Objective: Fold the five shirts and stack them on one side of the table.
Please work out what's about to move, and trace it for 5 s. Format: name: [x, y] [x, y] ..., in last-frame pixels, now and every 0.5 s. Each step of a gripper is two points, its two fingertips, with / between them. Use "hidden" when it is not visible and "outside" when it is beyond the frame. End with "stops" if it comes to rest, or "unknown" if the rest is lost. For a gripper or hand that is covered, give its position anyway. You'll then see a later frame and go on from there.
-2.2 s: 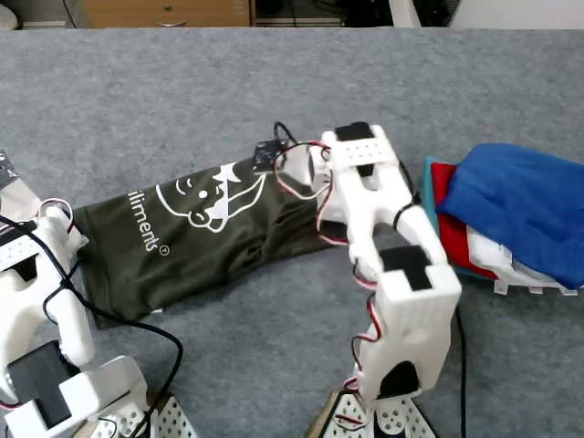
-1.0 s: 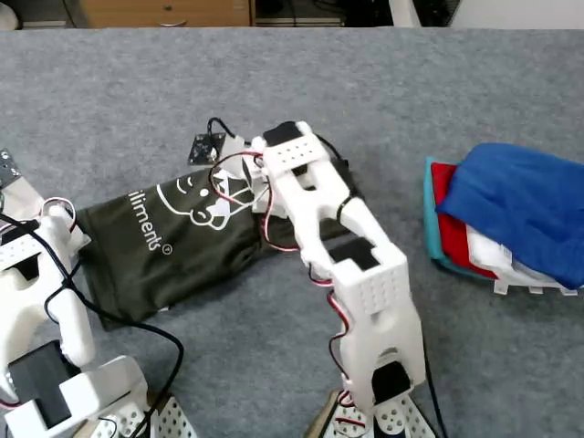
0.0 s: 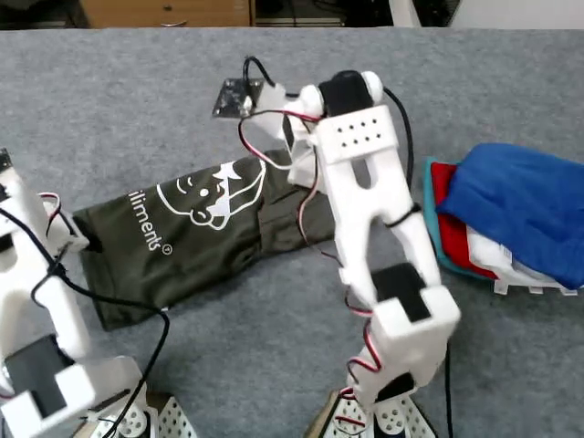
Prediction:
dark green printed T-shirt: [212, 226] [211, 227] [210, 227] [212, 227] [214, 228] [217, 228] [222, 226] [228, 223] [234, 220] stops
left gripper: [99, 246]/[76, 261] [101, 250]/[84, 261] [103, 253]/[93, 260] [125, 235]/[117, 241] [152, 213]/[144, 217] [180, 190]/[172, 194] [207, 182]/[199, 186] [235, 179]/[227, 181] [263, 175]/[255, 177] [236, 180]/[228, 182] [255, 181]/[247, 182]
right gripper: [316, 182]/[300, 195] [318, 187]/[302, 201] [320, 192]/[304, 206] [340, 188]/[324, 200] [366, 181]/[348, 191] [391, 175]/[371, 182] [398, 173]/[378, 180] [401, 173]/[381, 179] stops

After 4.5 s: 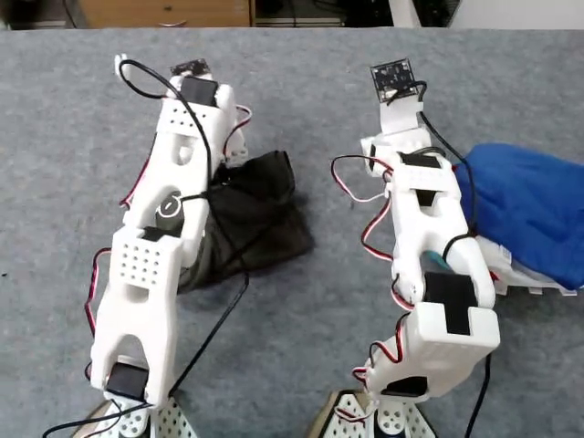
left gripper: [236, 180]/[228, 182] [255, 181]/[247, 182] [275, 182]/[266, 183] [272, 189]/[264, 190] [278, 203]/[270, 203] [297, 219]/[289, 219] [295, 218]/[287, 218] [291, 231]/[283, 231] [298, 266]/[284, 261] [215, 205]/[193, 206] [183, 194]/[167, 197]
right gripper: [403, 172]/[383, 178] [403, 172]/[383, 178] [403, 172]/[383, 178] [403, 172]/[383, 178] [403, 172]/[383, 178] [415, 173]/[395, 176] [425, 173]/[405, 174] [425, 173]/[405, 174] [425, 173]/[405, 174] [394, 168]/[374, 176] [339, 203]/[323, 215]

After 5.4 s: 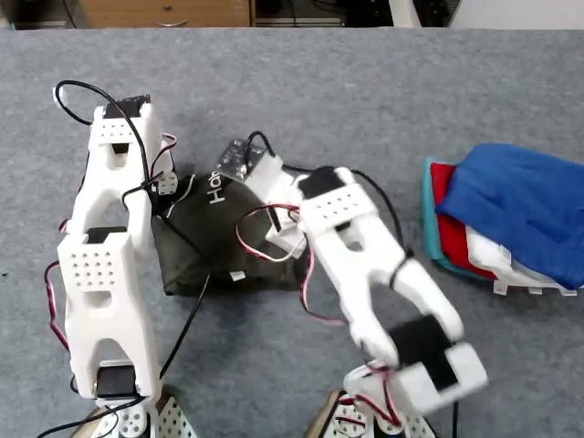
dark green printed T-shirt: [227, 227] [227, 227] [227, 226] [226, 225] [226, 225] [225, 224] [225, 224] [225, 224] [225, 224] [226, 220] [231, 208]
left gripper: [172, 201]/[162, 203] [170, 199]/[162, 201] [170, 198]/[162, 201] [168, 198]/[159, 201] [166, 198]/[157, 201] [165, 198]/[157, 201] [165, 198]/[157, 201] [165, 198]/[157, 201] [165, 198]/[157, 201] [165, 197]/[154, 201] [165, 195]/[142, 202]
right gripper: [292, 240]/[279, 254] [301, 196]/[287, 209] [276, 168]/[265, 181] [285, 156]/[272, 169] [294, 144]/[280, 158] [316, 211]/[300, 226] [307, 247]/[281, 257] [283, 249]/[246, 253] [261, 241]/[230, 243] [250, 232]/[241, 234] [271, 209]/[262, 212]

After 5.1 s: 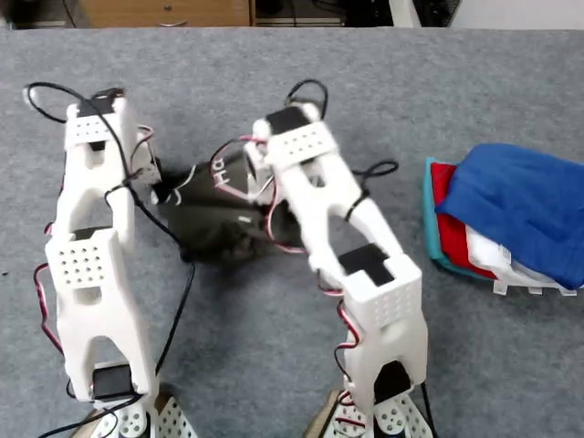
dark green printed T-shirt: [232, 205] [350, 185] [469, 166] [528, 193] [534, 216] [532, 222] stops
left gripper: [165, 194]/[140, 203] [153, 189]/[123, 199] [140, 184]/[106, 196] [138, 183]/[102, 195] [138, 183]/[102, 195] [133, 192]/[105, 201] [122, 187]/[102, 192] [158, 246]/[136, 251] [163, 297]/[148, 301] [156, 316]/[145, 320] [154, 322]/[144, 327]
right gripper: [275, 204]/[266, 207] [390, 183]/[381, 185] [504, 162]/[496, 162] [572, 194]/[565, 193] outside outside [488, 233]/[461, 230] [414, 245]/[392, 245] [401, 270]/[385, 270] [397, 292]/[384, 294] [396, 297]/[383, 298]

